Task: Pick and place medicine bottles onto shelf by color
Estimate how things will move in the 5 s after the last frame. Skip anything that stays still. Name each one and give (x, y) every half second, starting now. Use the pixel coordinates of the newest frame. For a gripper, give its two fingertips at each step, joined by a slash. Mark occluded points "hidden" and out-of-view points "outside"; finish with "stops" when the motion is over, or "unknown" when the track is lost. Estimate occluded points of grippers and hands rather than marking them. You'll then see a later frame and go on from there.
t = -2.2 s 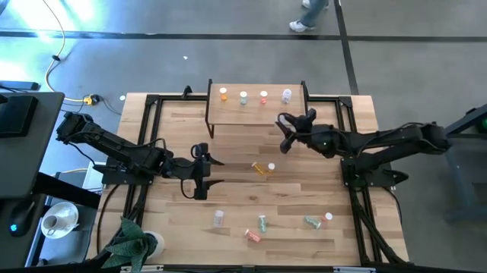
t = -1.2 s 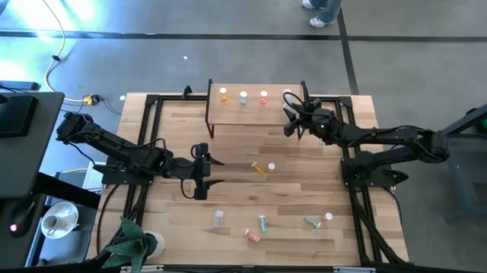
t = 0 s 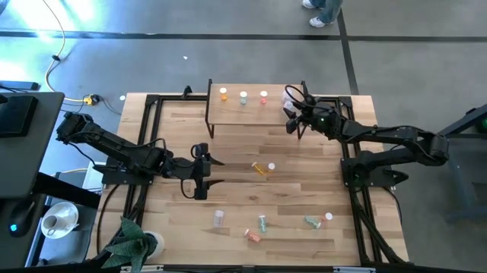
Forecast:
robot's left gripper: (224, 165)/(224, 180) (221, 165)/(221, 180) (215, 167)/(215, 181) (215, 170)/(216, 184) stops
robot's right gripper: (283, 108)/(290, 103) (285, 108)/(292, 101) (278, 144)/(281, 135) (273, 171)/(274, 160) (274, 179)/(276, 169) (275, 176)/(279, 168) (271, 174)/(276, 166) (270, 169)/(275, 162) (268, 167)/(273, 161) (269, 166)/(271, 164) (266, 165)/(268, 162)

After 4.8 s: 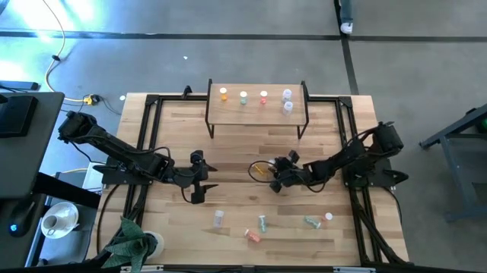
orange medicine bottle: (272, 164) (262, 155) (250, 159) (239, 167) (232, 173) (226, 175) (225, 175) (225, 175) (226, 174) (226, 174) (227, 146)
robot's left gripper: (217, 171)/(218, 185) (218, 171)/(218, 185) (220, 172)/(219, 185) (222, 171)/(222, 185) (226, 169)/(225, 183) (227, 165)/(226, 179) (227, 169)/(226, 179) (227, 171)/(226, 177) (227, 171)/(226, 177) (227, 169)/(227, 175) (228, 141)/(228, 147)
robot's right gripper: (268, 168)/(270, 165) (257, 157)/(259, 153) (246, 158)/(248, 154) (234, 180)/(235, 176) (228, 182)/(228, 178) (225, 181)/(226, 178) (225, 181)/(225, 177) (225, 180)/(225, 176) (225, 178)/(225, 174) (228, 178)/(230, 168) (237, 163)/(239, 153)

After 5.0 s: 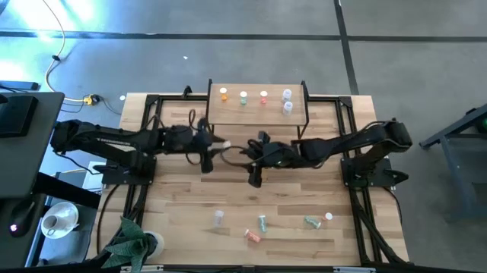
orange medicine bottle: (227, 146) (225, 132) (223, 117) (222, 105) stops
robot's left gripper: (228, 141)/(228, 147) (222, 105)/(224, 110) (223, 102)/(226, 107) (221, 102)/(224, 106) (221, 102)/(224, 106) (219, 100)/(225, 107) (213, 99)/(218, 107) (214, 118)/(217, 127) (216, 122)/(219, 132) stops
robot's right gripper: (237, 163)/(239, 153) (246, 152)/(249, 142) (247, 152)/(251, 142) (248, 152)/(251, 142) (248, 152)/(251, 142) (248, 152)/(251, 142) (258, 160)/(262, 151) (279, 184)/(283, 176) (297, 201)/(303, 194) (315, 211)/(323, 206) (322, 217)/(330, 212)

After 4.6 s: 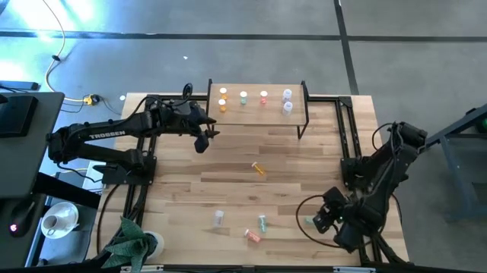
robot's left gripper: (216, 122)/(219, 132) (216, 122)/(219, 132) (216, 122)/(219, 132) (216, 122)/(219, 132) (216, 122)/(219, 132) (216, 122)/(219, 132) (216, 122)/(219, 132) (216, 123)/(219, 132) (216, 123)/(219, 132) (215, 125)/(218, 134) (217, 132)/(219, 141)
robot's right gripper: (318, 212)/(326, 207) (322, 217)/(330, 212) (323, 219)/(332, 214) (323, 219)/(332, 215) (325, 222)/(332, 216) (324, 219)/(330, 212) (323, 218)/(328, 211) (323, 219)/(329, 212) (323, 218)/(327, 213) (323, 210)/(325, 206) (304, 198)/(306, 193)

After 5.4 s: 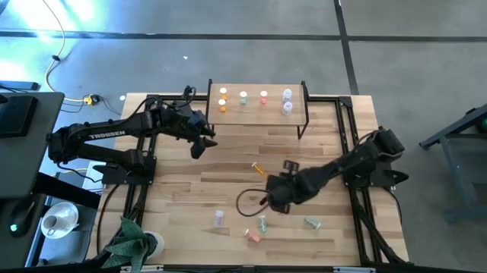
pink medicine bottle: hidden hidden (252, 162) (252, 164) (252, 163) (253, 162) (252, 162) (252, 161) (252, 162) (253, 157) (255, 152)
robot's left gripper: (215, 135)/(216, 144) (215, 141)/(216, 150) (223, 150)/(224, 157) (241, 155)/(240, 160) (249, 159)/(248, 161) (249, 160)/(250, 161) (250, 161)/(250, 162) (250, 161)/(250, 162) (250, 161)/(250, 162) (251, 158)/(250, 160) (252, 153)/(251, 156)
robot's right gripper: (276, 187)/(278, 182) (255, 167)/(255, 162) (255, 161)/(255, 156) (259, 163)/(258, 158) (257, 163)/(256, 158) (257, 159)/(256, 154) (253, 157)/(252, 153) (254, 155)/(253, 151) stops

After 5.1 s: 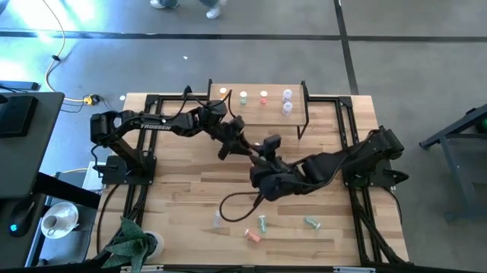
pink medicine bottle: (255, 151) (250, 154) (244, 157) (241, 165) (241, 166) (243, 164) (243, 163) (243, 163) (245, 155) (247, 147) hidden
robot's left gripper: (253, 151)/(252, 155) (253, 158)/(251, 162) (245, 158)/(242, 163) (243, 167)/(240, 172) (245, 167)/(242, 172) (247, 163)/(245, 168) (247, 162)/(245, 168) (247, 161)/(245, 167) (249, 149)/(245, 161) (247, 143)/(245, 154) (247, 144)/(245, 154)
robot's right gripper: (250, 154)/(251, 145) (252, 143)/(255, 132) (247, 156)/(248, 145) (243, 167)/(241, 157) (244, 170)/(243, 160) (243, 168)/(242, 160) (243, 166)/(243, 159) (244, 165)/(243, 159) (247, 160)/(247, 154) (252, 125)/(254, 120) (261, 101)/(264, 97)

